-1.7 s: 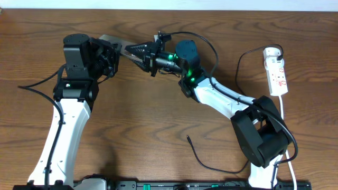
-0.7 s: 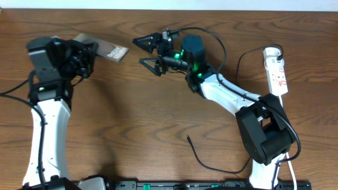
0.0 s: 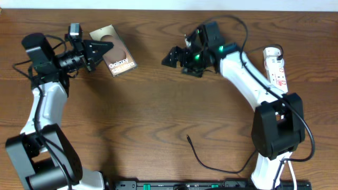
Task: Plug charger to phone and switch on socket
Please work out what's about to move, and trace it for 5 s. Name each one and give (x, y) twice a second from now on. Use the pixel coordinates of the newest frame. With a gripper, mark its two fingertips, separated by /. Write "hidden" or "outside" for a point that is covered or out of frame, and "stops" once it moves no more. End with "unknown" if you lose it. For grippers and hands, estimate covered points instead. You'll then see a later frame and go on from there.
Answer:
Galaxy smartphone: (114, 51) (128, 55) (134, 60) stops
robot's left gripper: (113, 46)/(113, 45) (134, 51)/(134, 51) (135, 57)/(135, 57) stops
robot's right gripper: (165, 63)/(185, 70) (185, 93)/(211, 86) (177, 121)/(200, 111) (178, 139)/(201, 131) (182, 142)/(200, 137) (188, 147)/(199, 144) (189, 148)/(196, 145) (190, 148)/(196, 146) (190, 146)/(194, 145) stops

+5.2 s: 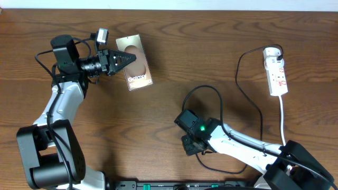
Galaxy smartphone: (134, 62) (131, 62) (127, 61) (127, 60) (124, 55) (123, 49) stops
black charger cable: (253, 107) (243, 107) (231, 100) (228, 97) (227, 94) (227, 92) (226, 90) stops
robot's left gripper: (134, 57)/(134, 57) (131, 56)/(131, 56) (128, 55)/(128, 55) (126, 55)/(126, 54) (124, 50)/(124, 50) (122, 43)/(122, 43) stops
robot's right gripper: (193, 146)/(193, 146) (172, 137)/(172, 137) (160, 117)/(160, 117) (152, 107)/(152, 107) (150, 102)/(150, 102) (144, 92)/(144, 92) (142, 87)/(142, 87) (142, 87)/(142, 87) (141, 86)/(141, 86) (140, 87)/(140, 87) (138, 90)/(138, 90)

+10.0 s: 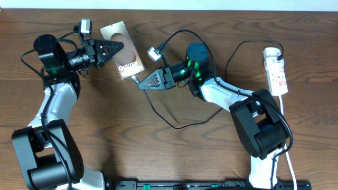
Galaxy smartphone: (122, 50) (121, 50) (120, 50) (118, 48) (116, 45) (115, 44) (115, 44) (109, 39) (102, 37) (103, 34) (109, 31)
black charger cable: (224, 88) (224, 88) (224, 88) (224, 87) (223, 86) (224, 84) (224, 84) (224, 83) (224, 81) stops
robot's left gripper: (122, 45)/(122, 45) (121, 46)/(121, 46) (121, 45)/(121, 45) (118, 42)/(118, 42) (116, 40)/(116, 40) (116, 39)/(116, 39) (115, 39)/(115, 39) (107, 34)/(108, 33) (103, 31)/(103, 31) (100, 28)/(100, 27) (108, 26)/(108, 25)
robot's right gripper: (140, 86)/(140, 86) (141, 85)/(141, 85) (140, 84)/(140, 84) (138, 79)/(138, 79) (133, 77)/(133, 77) (133, 73)/(133, 73) (133, 72)/(133, 72) (135, 69)/(135, 69) (136, 61)/(136, 61) (134, 57)/(134, 57) (134, 57)/(134, 57)

